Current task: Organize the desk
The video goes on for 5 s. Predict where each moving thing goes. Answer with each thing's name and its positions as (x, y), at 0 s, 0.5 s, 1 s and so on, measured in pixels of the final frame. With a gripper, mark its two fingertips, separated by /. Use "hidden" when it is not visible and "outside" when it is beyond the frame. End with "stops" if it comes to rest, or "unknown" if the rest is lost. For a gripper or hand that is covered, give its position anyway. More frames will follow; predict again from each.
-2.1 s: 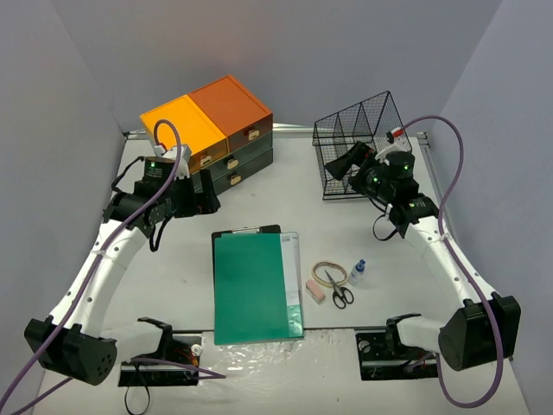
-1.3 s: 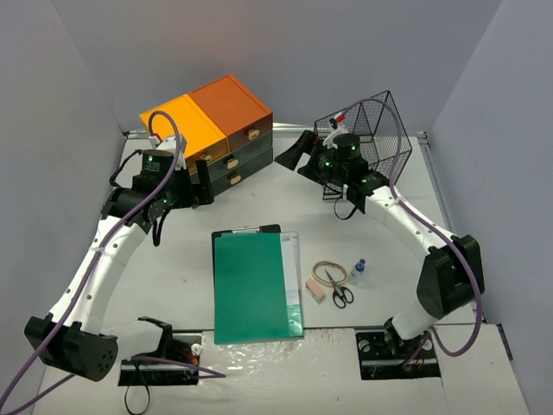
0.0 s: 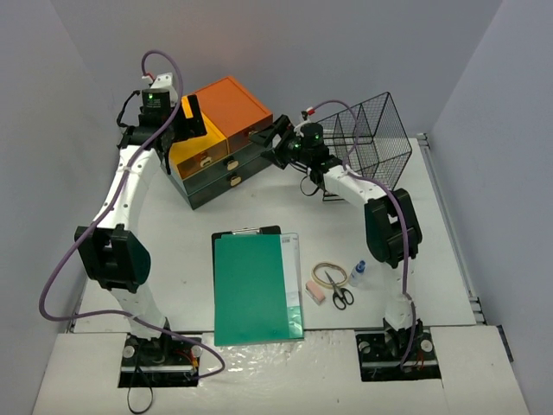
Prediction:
clear drawer of the orange box: (234, 116) (234, 116) (234, 116) (235, 116) (240, 123) (248, 130) (255, 138) (263, 145) stops
robot's left gripper: (174, 130)/(203, 124) (177, 135)/(205, 129) (176, 137)/(204, 131) (175, 138)/(204, 132) (172, 139)/(201, 134) stops
robot's right gripper: (249, 136)/(260, 151) (250, 123)/(259, 138) (252, 130)/(256, 138) (251, 128)/(253, 133) (258, 137)/(259, 141) (274, 155)/(277, 158) (277, 159)/(292, 170) (284, 156)/(303, 166) (319, 202)/(338, 212) (341, 239)/(362, 249) (350, 260)/(371, 271)

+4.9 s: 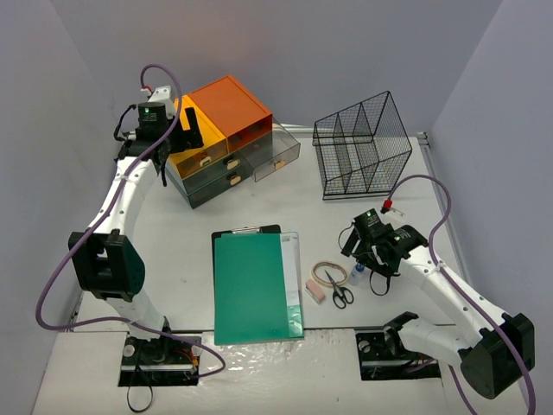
small bottle with blue cap: (357, 272) hidden hidden hidden hidden hidden hidden hidden hidden (277, 167) (271, 157)
robot's right gripper: (349, 255)/(370, 266) (346, 267)/(368, 277) (341, 273)/(363, 281) (346, 261)/(368, 271) (339, 267)/(360, 276) (341, 271)/(359, 278) (342, 266)/(359, 274) (350, 268)/(357, 272) (314, 210)/(323, 213) (273, 165)/(281, 167) (248, 133)/(254, 136)

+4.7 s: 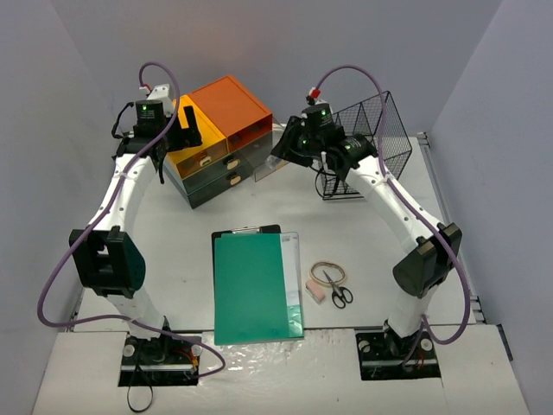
clear drawer of the orange box: (263, 145) (263, 145) (263, 145) (263, 145) (263, 145) (263, 145) (263, 145) (263, 145) (259, 141) (250, 132) (241, 124)
small bottle with blue cap: (276, 158) (268, 156) (260, 154) (260, 152) (265, 157) (272, 155) (275, 161) (276, 162) (271, 157) (261, 147) (253, 139)
robot's right gripper: (272, 153)/(279, 155) (247, 137)/(252, 140) (255, 146)/(260, 149) (256, 147)/(262, 149) (253, 141)/(268, 147) (270, 133)/(286, 139) (281, 136)/(297, 142) (295, 167)/(311, 171) (284, 168)/(295, 171) (275, 158)/(287, 160) (261, 140)/(274, 143)

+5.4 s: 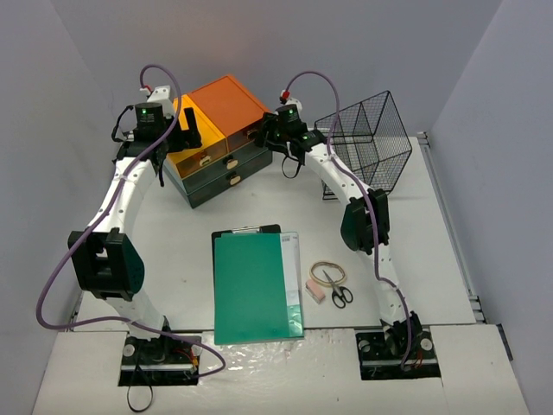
clear drawer of the yellow box: (188, 140) (188, 140) (188, 140) (188, 140) (188, 140) (188, 140) (188, 141) (198, 156) (207, 165) (209, 168) (210, 169)
robot's right gripper: (254, 141)/(268, 144) (252, 160)/(265, 165) (221, 151)/(228, 161) (199, 157)/(203, 167) (199, 158)/(202, 168) (199, 156)/(202, 164) (198, 158)/(199, 162) (214, 177)/(217, 181) (219, 186)/(222, 189) (220, 187)/(234, 196) (230, 187)/(247, 193)

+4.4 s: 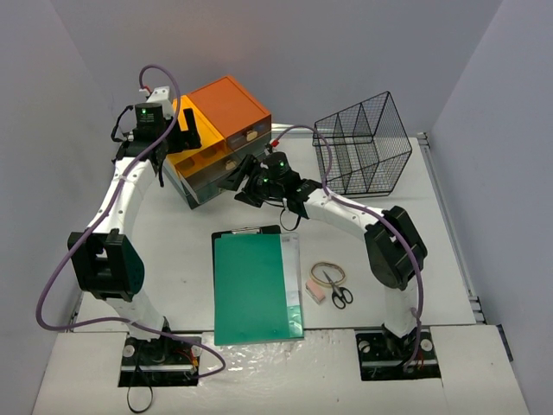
robot's right gripper: (219, 187)/(232, 196) (228, 186)/(245, 193) (284, 223)/(305, 227) (317, 250)/(335, 252) (319, 265)/(334, 266) (322, 276)/(334, 276) (309, 275)/(321, 275) (308, 281)/(320, 280) (311, 292)/(322, 291) (310, 293)/(317, 292) (303, 286)/(309, 285)

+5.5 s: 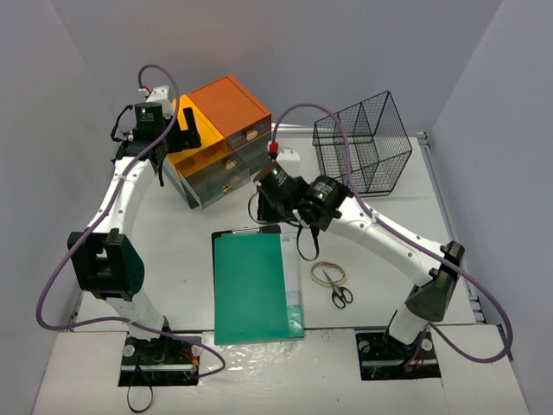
clear drawer of the yellow box: (210, 169) (210, 169) (210, 169) (210, 169) (210, 169) (210, 169) (210, 169) (210, 169) (201, 158) (190, 146) (186, 140)
small pink stapler: hidden (229, 157) (217, 163) (214, 165) (203, 181) (201, 183) (201, 183) (201, 183) (194, 175) (187, 166) (184, 163)
robot's right gripper: (261, 213)/(268, 212) (231, 162)/(237, 164) (213, 164)/(219, 166) (210, 168)/(216, 169) (206, 164)/(218, 166) (217, 165)/(231, 167) (244, 196)/(248, 196) (237, 192)/(239, 192) (224, 180)/(226, 180) (226, 154)/(229, 154) (220, 163)/(223, 163)

